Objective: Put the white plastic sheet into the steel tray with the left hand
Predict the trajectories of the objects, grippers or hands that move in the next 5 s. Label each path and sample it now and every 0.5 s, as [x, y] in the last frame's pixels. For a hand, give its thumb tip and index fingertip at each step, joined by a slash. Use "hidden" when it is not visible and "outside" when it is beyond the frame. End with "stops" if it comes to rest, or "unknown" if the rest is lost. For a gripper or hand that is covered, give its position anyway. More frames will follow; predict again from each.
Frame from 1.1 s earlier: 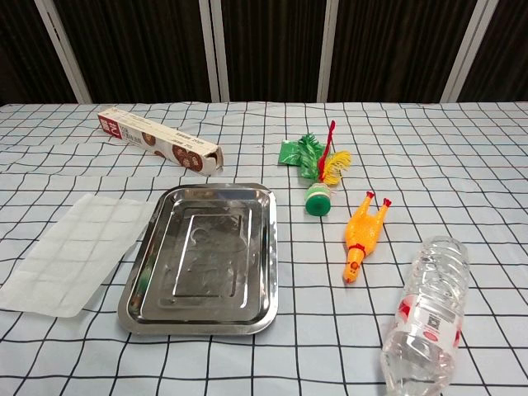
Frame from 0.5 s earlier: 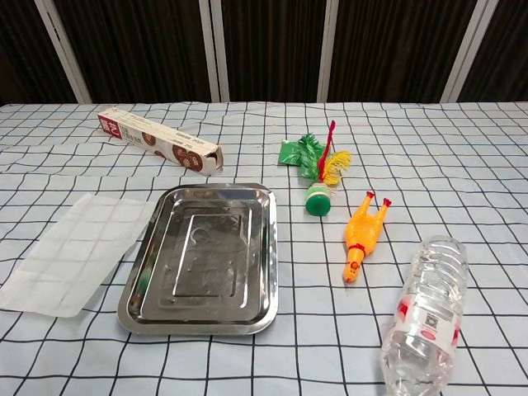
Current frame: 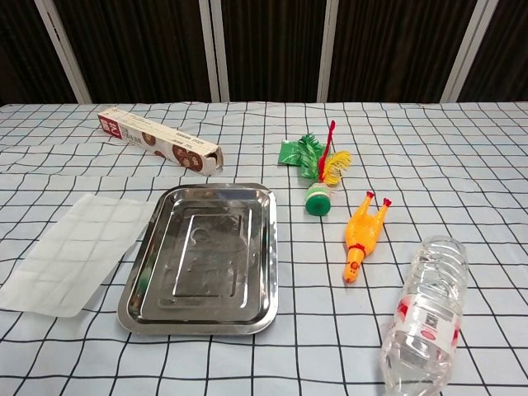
white plastic sheet: [76, 252] [77, 252] [79, 251] [80, 251] [81, 249] [86, 238] [106, 186] [179, 144] [205, 215] [207, 240] [202, 253]
left robot hand: outside [0, 310]/[22, 256] [3, 310]/[41, 258] [10, 310]/[46, 262] [18, 299]/[40, 269] [27, 260]/[31, 258] [57, 155]/[61, 152] [138, 87]/[141, 84] [166, 203]/[170, 200] [151, 258]/[173, 220] [133, 282]/[188, 184]

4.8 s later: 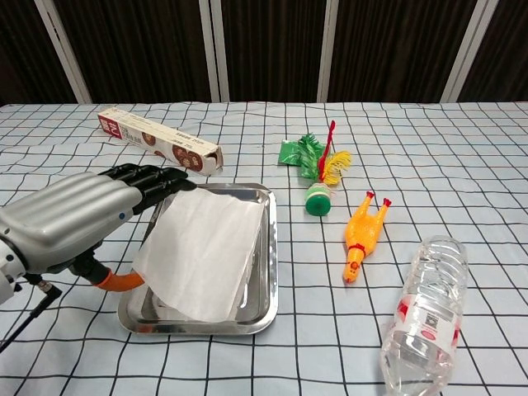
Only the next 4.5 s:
white plastic sheet: [202, 252] [202, 255] [202, 255] [202, 255] [202, 255] [202, 254] [204, 253] [214, 255] [209, 257] [209, 257]
left robot hand: [144, 279]/[196, 187] [117, 286]/[176, 180] [90, 272]/[149, 203] [47, 266]/[114, 218] [113, 271]/[181, 245] [153, 292]/[217, 273] [154, 307]/[215, 287] [168, 311]/[227, 288] [153, 291]/[218, 247] [11, 243]/[71, 123]

